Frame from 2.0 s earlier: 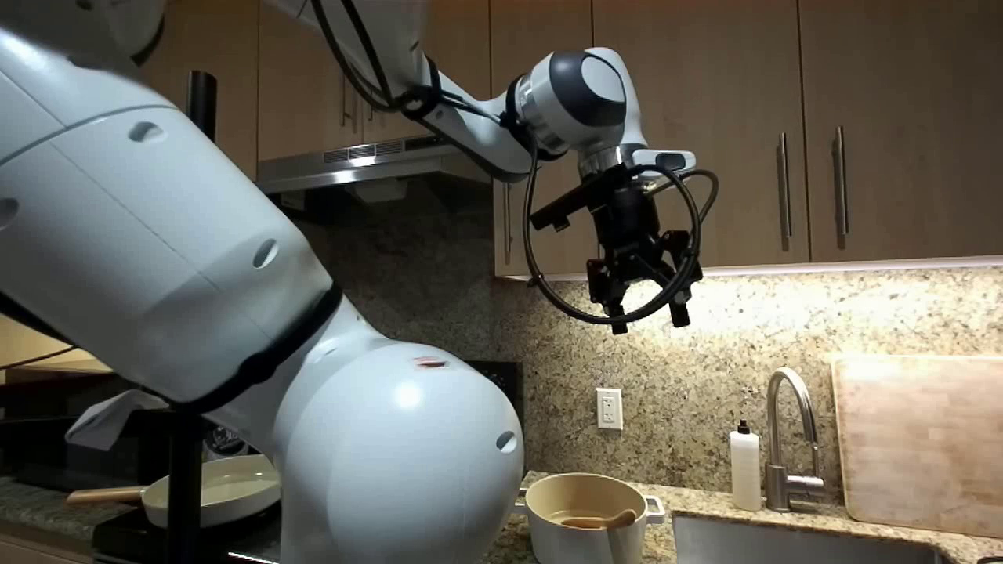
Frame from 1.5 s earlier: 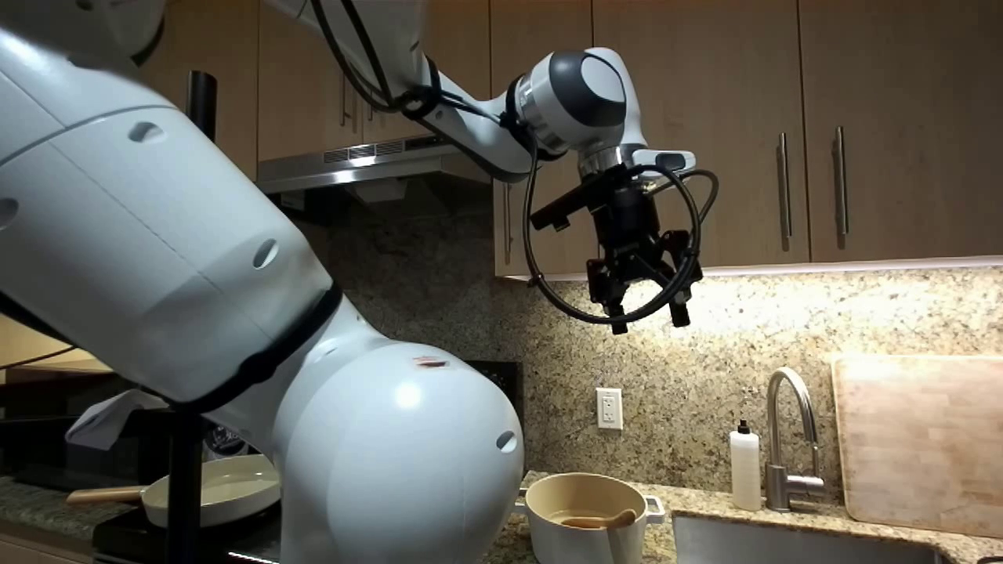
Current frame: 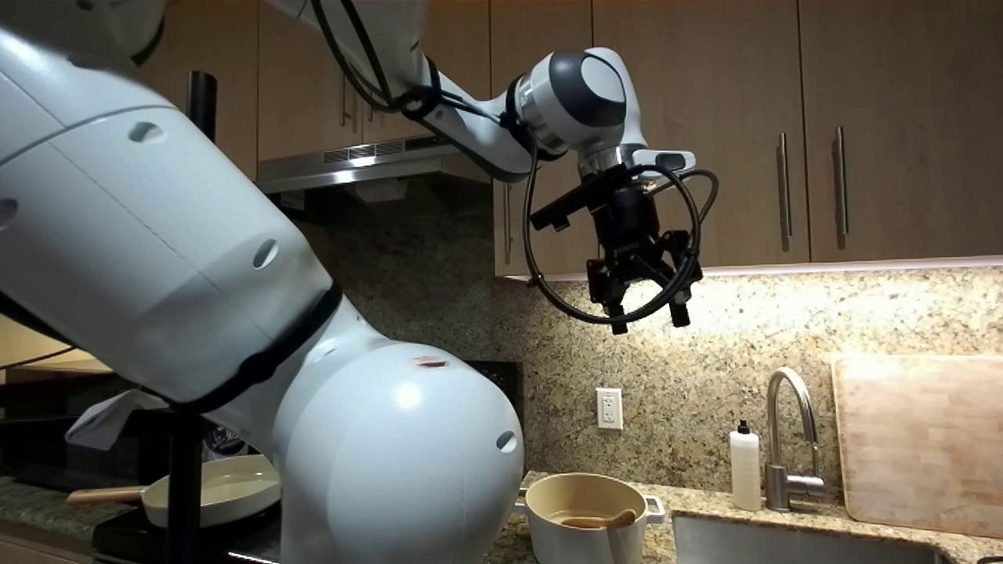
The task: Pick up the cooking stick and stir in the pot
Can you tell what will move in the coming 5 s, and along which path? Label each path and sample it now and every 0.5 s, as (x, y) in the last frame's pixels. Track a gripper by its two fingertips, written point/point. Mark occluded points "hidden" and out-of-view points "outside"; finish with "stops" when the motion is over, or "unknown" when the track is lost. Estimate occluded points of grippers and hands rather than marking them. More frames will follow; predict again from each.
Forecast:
gripper: (681, 326)/(625, 334) (681, 326)/(625, 334) (661, 321)/(608, 330) (638, 325)/(588, 341) (650, 331)/(599, 349) (650, 333)/(600, 350) (652, 338)/(602, 355) (677, 369)/(630, 388) (680, 404)/(638, 422) (664, 443)/(625, 458) (651, 476)/(616, 491)

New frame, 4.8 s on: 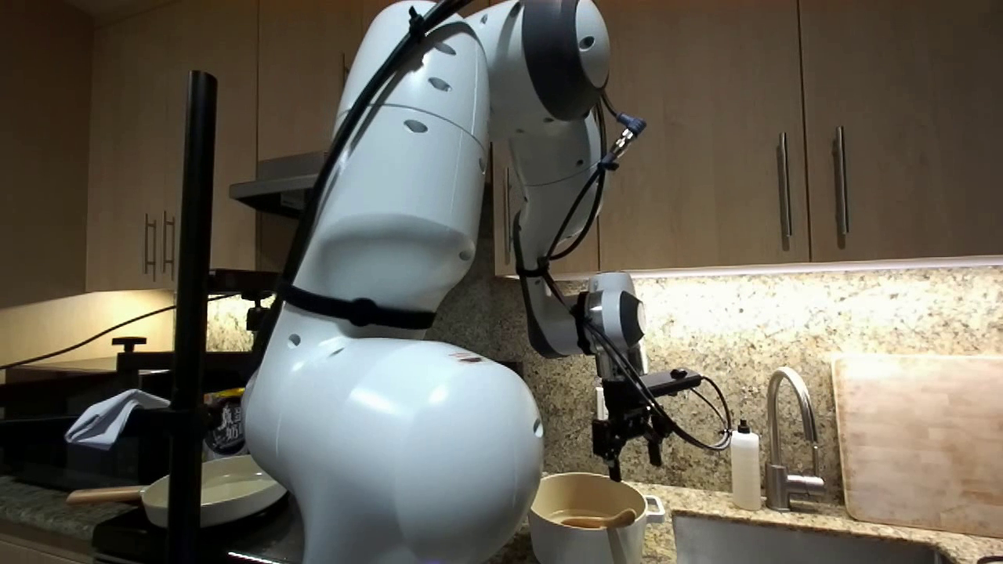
wooden spoon: (600, 520) (600, 520) (600, 520) (601, 520) (607, 519) (613, 519) (617, 513) (620, 506) (623, 499) stops
gripper: (655, 467)/(618, 481) (649, 493)/(616, 507) (643, 509)/(612, 518) (645, 512)/(616, 520) (645, 522)/(618, 529) (637, 529)/(625, 532) (636, 507)/(628, 509) (633, 478)/(624, 480) (647, 481)/(636, 485) stops

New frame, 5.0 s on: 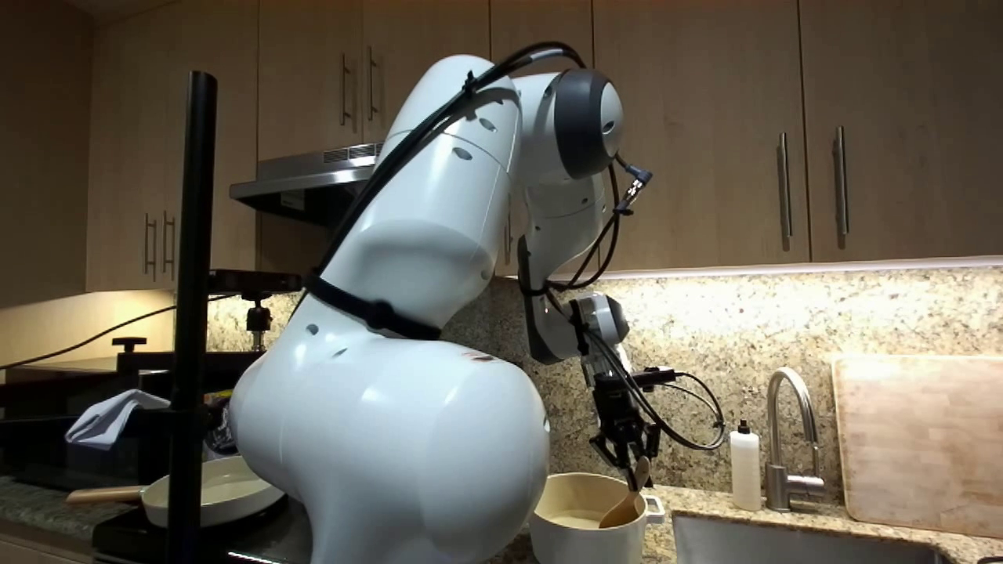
wooden spoon: (627, 500) (601, 493) (602, 495) (611, 498) (619, 501) (587, 498) (592, 500) (615, 503) (602, 508) (580, 499) (589, 495)
gripper: (648, 488)/(636, 491) (624, 477)/(613, 481) (605, 484)/(594, 487) (632, 490)/(620, 493) (643, 488)/(632, 492) (612, 480)/(602, 483) (615, 489)/(604, 492) (639, 496)/(628, 500) (626, 502)/(615, 507) (603, 486)/(592, 490) (612, 482)/(602, 486)

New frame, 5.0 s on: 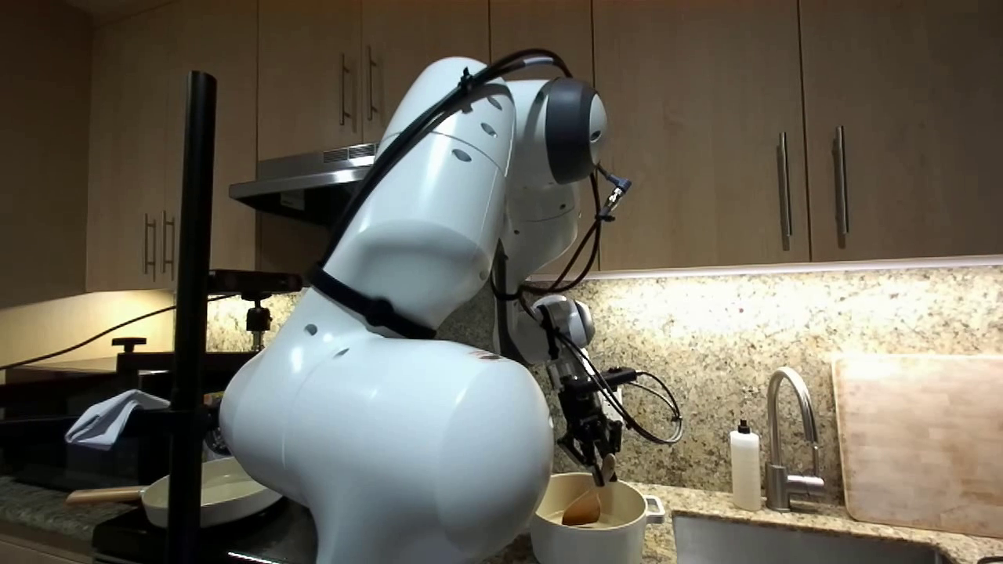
gripper: (612, 482)/(602, 486) (623, 492)/(613, 496) (618, 501)/(607, 505) (598, 497)/(587, 501) (601, 492)/(590, 496) (620, 492)/(608, 496) (622, 503)/(609, 507) (600, 489)/(589, 495) (598, 482)/(587, 487) (616, 486)/(605, 491) (627, 497)/(615, 502)

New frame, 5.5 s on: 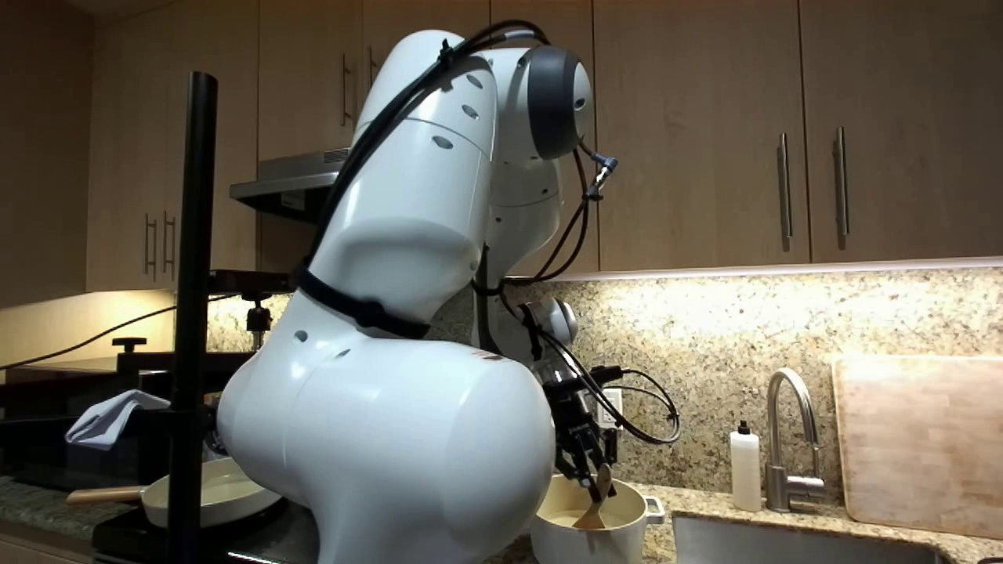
wooden spoon: (594, 508) (579, 500) (582, 497) (598, 498) (598, 500) (590, 493) (598, 485) (612, 497) (602, 504) (590, 499) (596, 495)
gripper: (613, 496)/(601, 501) (595, 481)/(584, 486) (602, 479)/(592, 483) (620, 482)/(609, 486) (620, 488)/(609, 493) (604, 474)/(593, 478) (611, 463)/(601, 468) (638, 485)/(627, 490) (628, 495)/(618, 500) (609, 479)/(599, 484) (622, 475)/(613, 480)

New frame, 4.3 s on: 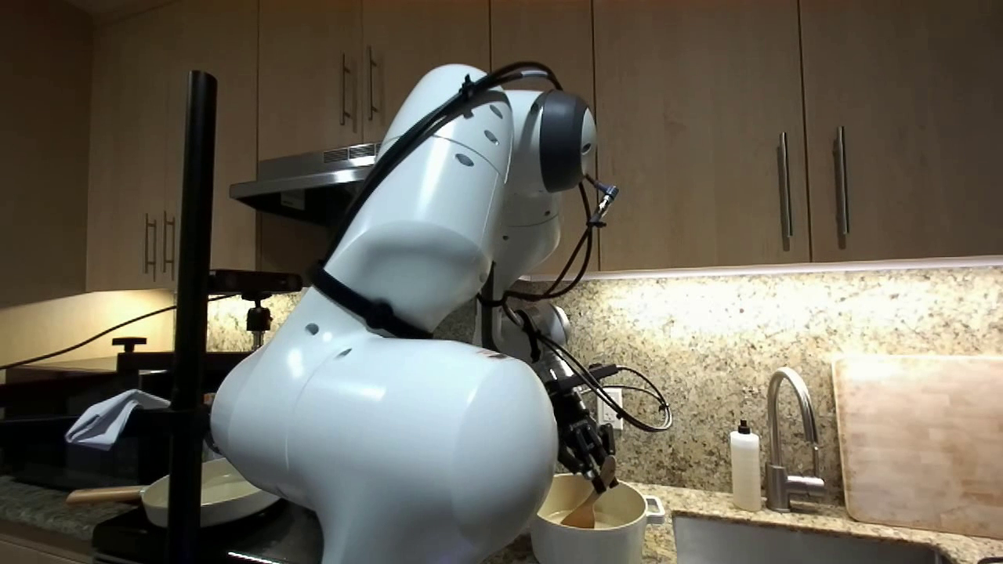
wooden spoon: (588, 503) (593, 495) (599, 498) (601, 503) (586, 502) (574, 498) (580, 501) (605, 512) (612, 512) (594, 506) (588, 498)
gripper: (614, 486)/(604, 491) (615, 474)/(606, 479) (627, 480)/(618, 485) (631, 489)/(620, 494) (612, 486)/(602, 492) (596, 478)/(587, 483) (606, 483)/(597, 489) (636, 501)/(627, 507) (644, 506)/(634, 512) (621, 497)/(610, 501) (615, 484)/(605, 488)

